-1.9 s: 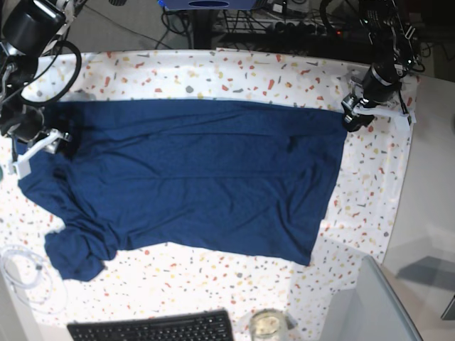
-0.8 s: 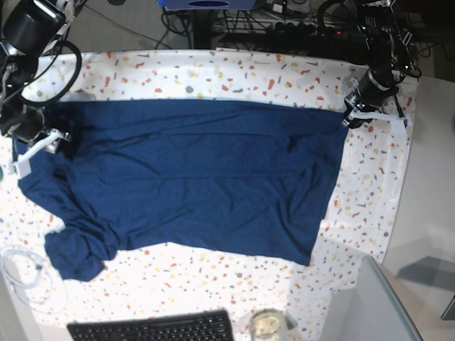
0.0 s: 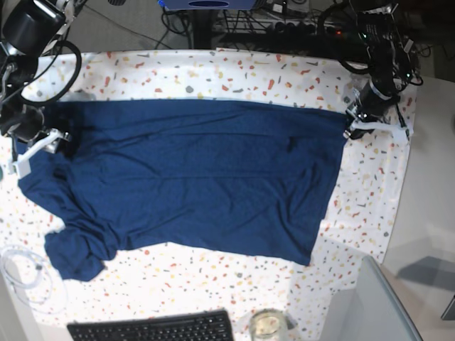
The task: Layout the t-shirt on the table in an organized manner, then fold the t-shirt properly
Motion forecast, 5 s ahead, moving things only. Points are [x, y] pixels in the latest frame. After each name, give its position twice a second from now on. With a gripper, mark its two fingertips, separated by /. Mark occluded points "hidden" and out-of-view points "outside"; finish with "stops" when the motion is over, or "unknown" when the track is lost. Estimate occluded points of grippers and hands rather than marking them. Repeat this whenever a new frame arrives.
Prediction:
dark blue t-shirt: [178, 178] [178, 178] [178, 178] [178, 178] [178, 178] [178, 178] [178, 178] [178, 178] [178, 178] [184, 178] [188, 161]
robot's left gripper: [350, 137]/[350, 138] [334, 164]/[334, 165] [329, 178]/[329, 178] [338, 169]/[323, 186] [355, 119]/[340, 135] [351, 127]/[334, 142] [337, 134]/[323, 143] [326, 133]/[325, 133] [328, 133]/[327, 133] [348, 142]/[347, 142] [355, 109]/[354, 109]
robot's right gripper: [71, 155]/[56, 149] [71, 155]/[57, 149] [71, 155]/[57, 149] [71, 155]/[57, 149] [62, 155]/[45, 151] [63, 145]/[46, 140] [28, 122]/[13, 107] [34, 130]/[24, 110] [37, 115]/[37, 114] [17, 134]/[17, 133] [29, 107]/[29, 106]

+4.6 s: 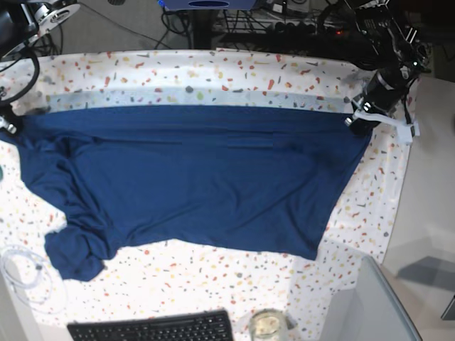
dark blue t-shirt: [185, 178] [188, 156] [189, 149] stops
robot's left gripper: [357, 133]/[356, 134] [356, 106]/[355, 106] [361, 95]/[360, 95] [359, 92]/[358, 93] [369, 86]/[351, 99] [425, 95]/[408, 110] [327, 140]/[327, 140] [326, 129]/[326, 129] [328, 125]/[328, 125] [329, 126]/[329, 127] [322, 106]/[322, 106]
robot's right gripper: [15, 134]/[14, 133] [36, 100]/[35, 100] [36, 88]/[35, 87] [39, 85]/[38, 84] [40, 86]/[35, 83] [16, 117]/outside [76, 212]/[57, 207] [76, 207]/[58, 202] [66, 203]/[66, 203] [77, 193]/[57, 191] [65, 189]/[61, 189]

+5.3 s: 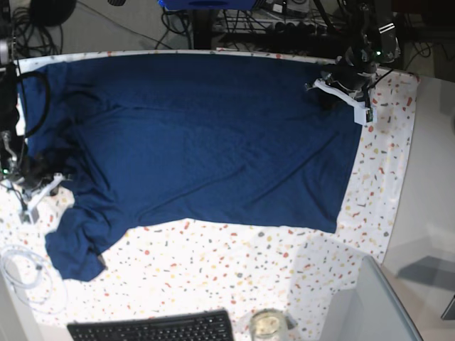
robot's left gripper: [323, 105]/[323, 105] [323, 106]/[323, 106] [322, 108]/[322, 108] [322, 106]/[322, 106] [322, 107]/[322, 107] [323, 124]/[323, 124] [327, 166]/[327, 166] [339, 150]/[339, 150] [346, 161]/[346, 161] [349, 162]/[349, 162] [369, 141]/[369, 141]
robot's right gripper: [54, 195]/[52, 194] [49, 197]/[48, 198] [59, 171]/[58, 171] [53, 188]/[52, 188] [32, 194]/[31, 194] [35, 201]/[34, 201] [34, 156]/[33, 156] [37, 139]/[36, 139] [29, 164]/[28, 164] [57, 245]/[32, 234] [77, 223]/[66, 218]

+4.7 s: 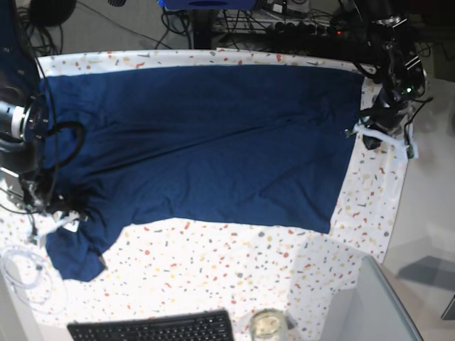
robot's left gripper: [367, 147]/[367, 147] [369, 139]/[369, 139] [368, 142]/[368, 142] [364, 135]/[364, 135] [365, 131]/[365, 131] [366, 129]/[366, 129] [366, 131]/[366, 131] [367, 131]/[366, 131] [366, 131]/[366, 131] [367, 130]/[366, 130] [392, 134]/[392, 134]
robot's right gripper: [75, 226]/[50, 215] [67, 229]/[67, 229] [81, 218]/[80, 218] [101, 208]/[74, 206] [75, 231]/[53, 220] [68, 225]/[67, 225] [51, 267]/[51, 267] [65, 293]/[65, 293] [51, 313]/[51, 313] [47, 329]/[47, 328] [53, 301]/[53, 301]

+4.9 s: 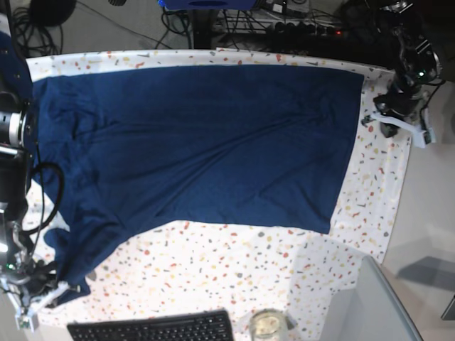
robot's left gripper: [383, 135]/[383, 135] [392, 120]/[392, 120] [391, 118]/[391, 118] [393, 115]/[393, 115] [391, 112]/[391, 112] [391, 112]/[391, 112] [391, 113]/[391, 113] [391, 115]/[391, 115] [390, 115]/[390, 115] [389, 114]/[389, 114] [390, 111]/[390, 111]
robot's right gripper: [51, 309]/[50, 309] [83, 270]/[83, 270] [115, 187]/[115, 188] [93, 251]/[68, 247] [67, 258]/[47, 247] [70, 250]/[67, 248] [68, 267]/[68, 267] [81, 270]/[81, 270] [138, 195]/[137, 195] [173, 153]/[157, 159] [149, 203]/[130, 206]

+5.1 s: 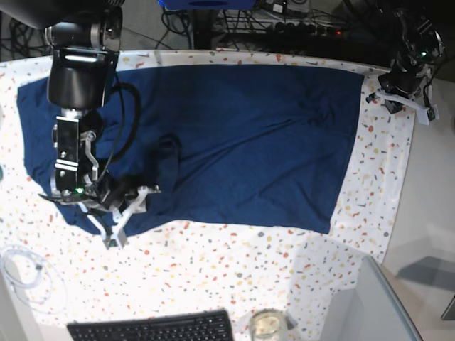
robot's left gripper: [389, 111]/[389, 111] [390, 107]/[390, 107] [391, 109]/[391, 109] [409, 102]/[409, 102] [412, 105]/[412, 105] [411, 107]/[411, 107] [403, 116]/[403, 116] [361, 137]/[360, 137] [371, 134]/[371, 134] [380, 123]/[380, 123] [370, 103]/[370, 103]
robot's right gripper: [146, 208]/[127, 209] [140, 200]/[139, 200] [212, 202]/[211, 202] [264, 217]/[263, 218] [289, 181]/[288, 182] [309, 128]/[296, 148] [185, 225]/[158, 235] [51, 223]/[30, 216] [94, 225]/[64, 219] [63, 220]/[29, 215] [17, 144]/[3, 137]

